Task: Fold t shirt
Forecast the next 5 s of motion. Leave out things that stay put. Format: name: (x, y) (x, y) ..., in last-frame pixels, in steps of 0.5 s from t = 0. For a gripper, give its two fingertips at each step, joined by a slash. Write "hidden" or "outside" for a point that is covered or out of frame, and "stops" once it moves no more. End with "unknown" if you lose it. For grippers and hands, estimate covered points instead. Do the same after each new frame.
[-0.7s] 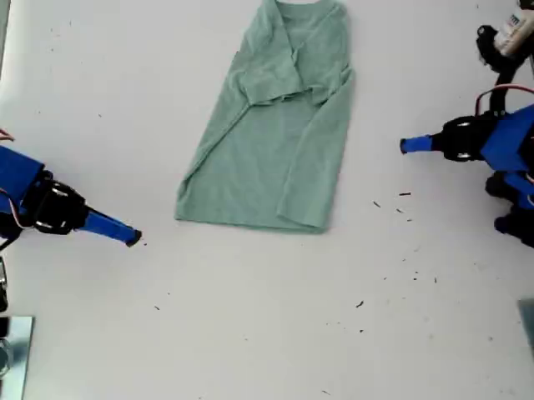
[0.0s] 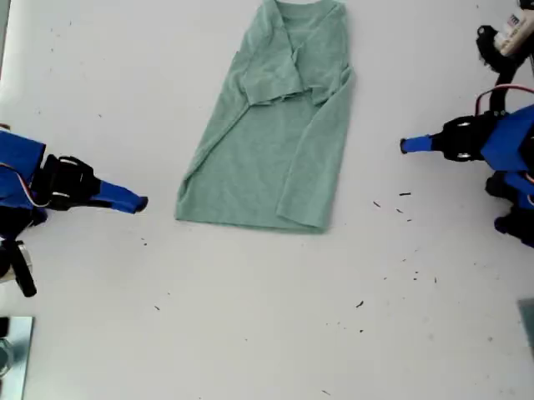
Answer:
green t-shirt: (276, 132) (276, 132) (276, 132) (275, 132) (270, 133) (283, 132) (289, 135) stops
robot's left gripper: (141, 208)/(139, 209) (118, 197)/(118, 197) (155, 179)/(120, 176) (178, 190)/(153, 186) (195, 174)/(195, 174) (246, 183)/(246, 183) (284, 217)/(279, 215) (262, 197)/(238, 189) (169, 185)/(166, 185) (142, 183)/(142, 183) (214, 210)/(185, 206)
robot's right gripper: (425, 143)/(411, 144) (423, 147)/(411, 140) (423, 148)/(411, 142) (422, 149)/(411, 144) (421, 151)/(410, 146) (421, 151)/(411, 147) (421, 151)/(411, 147) (421, 152)/(410, 147) (420, 154)/(417, 153) (418, 157)/(415, 156) (379, 181)/(345, 188)

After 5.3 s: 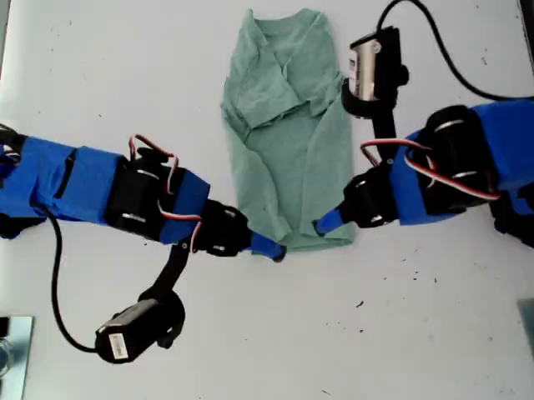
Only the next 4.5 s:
green t-shirt: (290, 137) (290, 137) (290, 138) (292, 159) (290, 215) (292, 168) (297, 140) (303, 133) stops
robot's left gripper: (248, 247)/(218, 237) (259, 242)/(233, 235) (262, 232)/(258, 232) (271, 264)/(271, 264) (254, 319)/(254, 319) (273, 171)/(272, 171) (236, 90)/(204, 95) (168, 109)/(148, 117) (151, 185)/(142, 188) unknown
robot's right gripper: (363, 209)/(328, 218) (359, 208)/(333, 214) (359, 212)/(347, 215) (354, 241)/(353, 241) (355, 265)/(355, 265) (330, 116)/(329, 117) (378, 32)/(350, 27) (440, 61)/(420, 56) (433, 132)/(420, 124) unknown

